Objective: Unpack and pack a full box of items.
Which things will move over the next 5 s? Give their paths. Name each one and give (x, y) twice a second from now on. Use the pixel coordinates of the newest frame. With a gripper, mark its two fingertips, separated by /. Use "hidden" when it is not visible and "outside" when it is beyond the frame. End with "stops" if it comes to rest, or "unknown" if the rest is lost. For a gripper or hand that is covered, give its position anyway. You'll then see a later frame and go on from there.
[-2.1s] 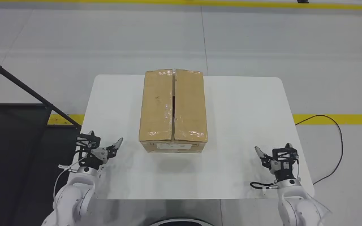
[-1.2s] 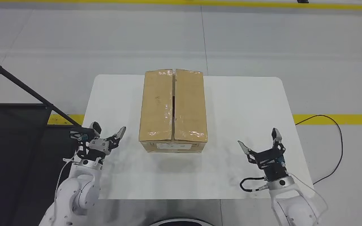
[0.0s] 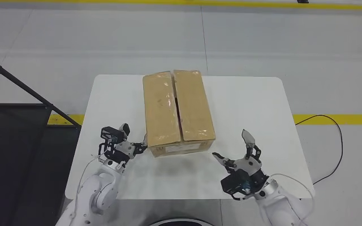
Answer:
brown cardboard box: (178, 113) (182, 114) (186, 114) (191, 114) (194, 114) (194, 115) (194, 115) (194, 115) (194, 116) (195, 118) (197, 122)
robot's left gripper: (124, 124)/(154, 136) (136, 127)/(165, 142) (147, 128)/(175, 145) (160, 129)/(186, 150) (170, 132)/(195, 156) (118, 117)/(148, 129) (105, 93)/(137, 101) (122, 82)/(151, 95) (127, 87)/(153, 102) (128, 94)/(152, 111) (130, 102)/(154, 122)
robot's right gripper: (211, 155)/(245, 129) (206, 155)/(237, 128) (208, 149)/(239, 124) (215, 147)/(248, 123) (221, 144)/(255, 121) (220, 145)/(255, 121) (222, 149)/(259, 125) (244, 138)/(284, 122) (242, 127)/(280, 114) (240, 119)/(278, 108) (250, 121)/(291, 111)

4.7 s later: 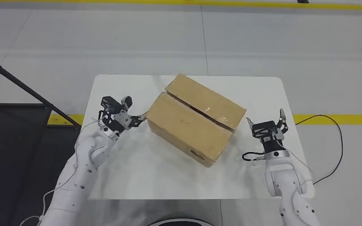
brown cardboard box: (196, 120) (199, 124) (199, 126) (200, 127) (200, 128) (197, 128) (189, 128) stops
robot's left gripper: (127, 96)/(152, 114) (131, 107)/(154, 127) (133, 114)/(156, 137) (134, 116)/(158, 140) (104, 113)/(132, 126) (100, 115)/(128, 127) (97, 117)/(125, 129) (90, 115)/(119, 124) (86, 113)/(118, 120) (86, 112)/(117, 118) (87, 112)/(116, 117)
robot's right gripper: (244, 119)/(284, 109) (250, 121)/(290, 111) (252, 122)/(293, 112) (253, 122)/(292, 113) (249, 119)/(285, 111) (234, 115)/(268, 103) (223, 113)/(255, 100) (232, 110)/(267, 99) (250, 115)/(287, 106) (248, 117)/(276, 106) (254, 127)/(256, 114)

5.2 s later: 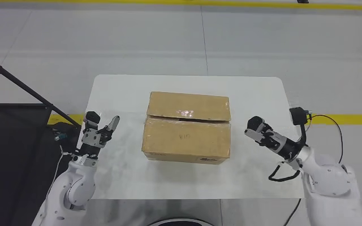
brown cardboard box: (187, 128) (187, 128) (187, 128) (187, 130) (187, 133) (187, 136) (187, 138) (187, 138) (187, 134) stops
robot's left gripper: (90, 112)/(119, 118) (88, 114)/(117, 118) (89, 115)/(118, 118) (111, 116)/(138, 136) (127, 135)/(146, 168) (128, 140)/(146, 173) stops
robot's right gripper: (245, 132)/(249, 120) (235, 131)/(233, 126) (246, 135)/(229, 127) (242, 183)/(222, 156) (215, 207)/(210, 174) (249, 151)/(227, 138) (235, 131)/(221, 132) (227, 110)/(215, 121) (226, 78)/(220, 90) (211, 67)/(217, 78) (207, 68)/(215, 80)

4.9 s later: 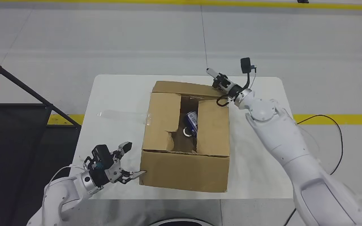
robot's left gripper: (128, 140)/(146, 173) (124, 134)/(145, 165) (104, 124)/(131, 147) (102, 126)/(129, 149) (97, 127)/(125, 147) (100, 126)/(123, 134) (99, 121)/(123, 127) (90, 119)/(122, 131) (94, 106)/(125, 120) (79, 110)/(115, 120) (82, 116)/(117, 127)
robot's right gripper: (207, 68)/(216, 80) (204, 77)/(204, 86) (180, 109)/(187, 117) (168, 103)/(173, 115) (151, 98)/(157, 107) (166, 97)/(169, 105) (178, 99)/(178, 108) (177, 97)/(176, 107) (192, 97)/(187, 107) (194, 96)/(189, 106) (193, 95)/(192, 107)

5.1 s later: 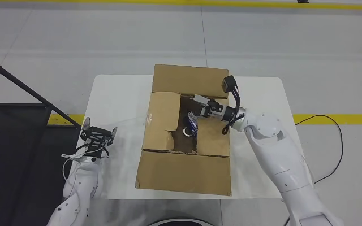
robot's left gripper: (82, 117)/(117, 128) (85, 121)/(119, 132) (79, 126)/(119, 135) (49, 133)/(99, 137) (25, 145)/(70, 148) (24, 147)/(68, 151) (24, 146)/(68, 151) (48, 120)/(92, 134) (134, 103)/(167, 126) (158, 102)/(189, 124) (193, 113)/(221, 131)
robot's right gripper: (194, 96)/(193, 108) (177, 109)/(182, 119) (165, 110)/(171, 118) (138, 109)/(148, 111) (114, 118)/(132, 111) (110, 122)/(130, 114) (111, 123)/(129, 112) (158, 137)/(165, 113) (223, 162)/(226, 128) (241, 157)/(242, 129) (241, 157)/(242, 129)

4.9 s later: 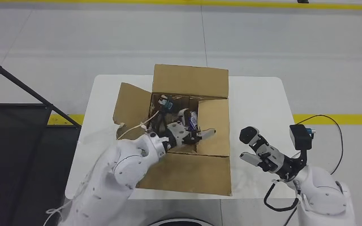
robot's left gripper: (187, 112)/(216, 133) (191, 118)/(218, 122) (191, 126)/(215, 126) (198, 130)/(219, 128) (201, 129)/(220, 126) (211, 118)/(233, 119) (236, 120)/(263, 124) (241, 130)/(271, 134) (245, 124)/(277, 128) (197, 86)/(224, 88) (121, 95)/(126, 93)
robot's right gripper: (241, 157)/(242, 129) (241, 157)/(242, 129) (241, 157)/(242, 129) (241, 157)/(242, 129) (244, 156)/(245, 128) (262, 156)/(260, 126) (289, 160)/(285, 131) (304, 162)/(298, 135) (308, 161)/(301, 134) (245, 155)/(261, 118) (181, 144)/(204, 113)

